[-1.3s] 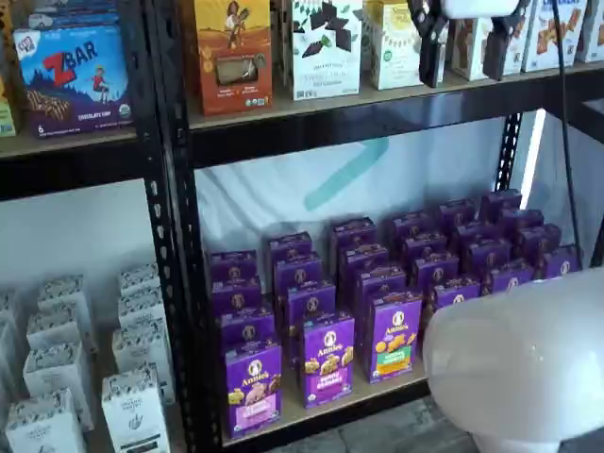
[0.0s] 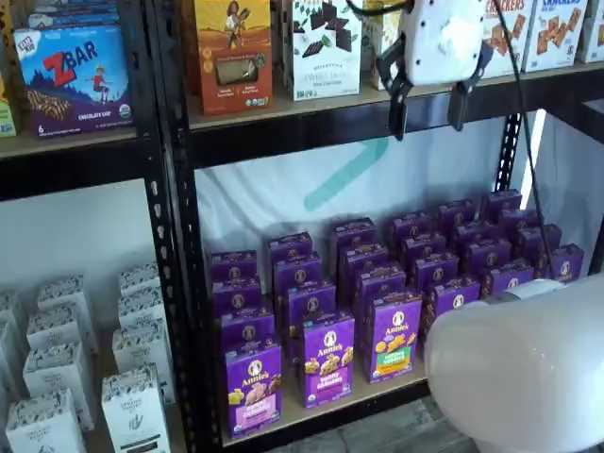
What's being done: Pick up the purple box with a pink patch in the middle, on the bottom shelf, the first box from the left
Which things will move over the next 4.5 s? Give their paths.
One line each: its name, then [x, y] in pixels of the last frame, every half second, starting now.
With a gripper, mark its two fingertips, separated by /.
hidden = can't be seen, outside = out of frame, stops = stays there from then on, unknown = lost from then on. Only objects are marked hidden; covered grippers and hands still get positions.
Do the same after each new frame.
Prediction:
white gripper with black fingers: [398, 140]/[458, 130] [379, 188]/[435, 180] [363, 240]/[416, 233] [351, 285]/[401, 280] [341, 313]/[389, 307] [332, 326]/[377, 320] [321, 335]/[366, 330] [310, 342]/[354, 337] [297, 345]/[340, 339] [285, 348]/[326, 340]

